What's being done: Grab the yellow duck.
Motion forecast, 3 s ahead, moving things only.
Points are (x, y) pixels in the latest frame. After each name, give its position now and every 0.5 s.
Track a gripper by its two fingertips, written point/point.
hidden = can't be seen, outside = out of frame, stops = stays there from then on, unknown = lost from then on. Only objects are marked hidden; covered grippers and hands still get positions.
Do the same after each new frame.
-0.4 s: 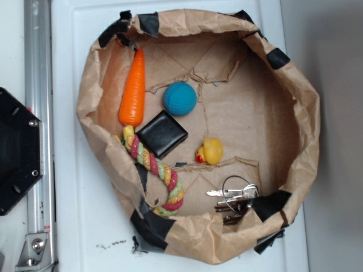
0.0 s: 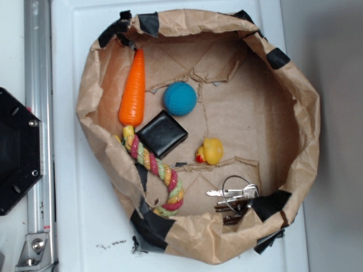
yellow rubber duck: (210, 151) (210, 151) (210, 151) hidden hidden (204, 136) (181, 116)
robot's right gripper: outside (126, 91)/(130, 170) (207, 103)/(206, 166) (218, 134)/(214, 181) (218, 148)/(214, 183) (227, 112)/(231, 159) (180, 100)/(203, 141)

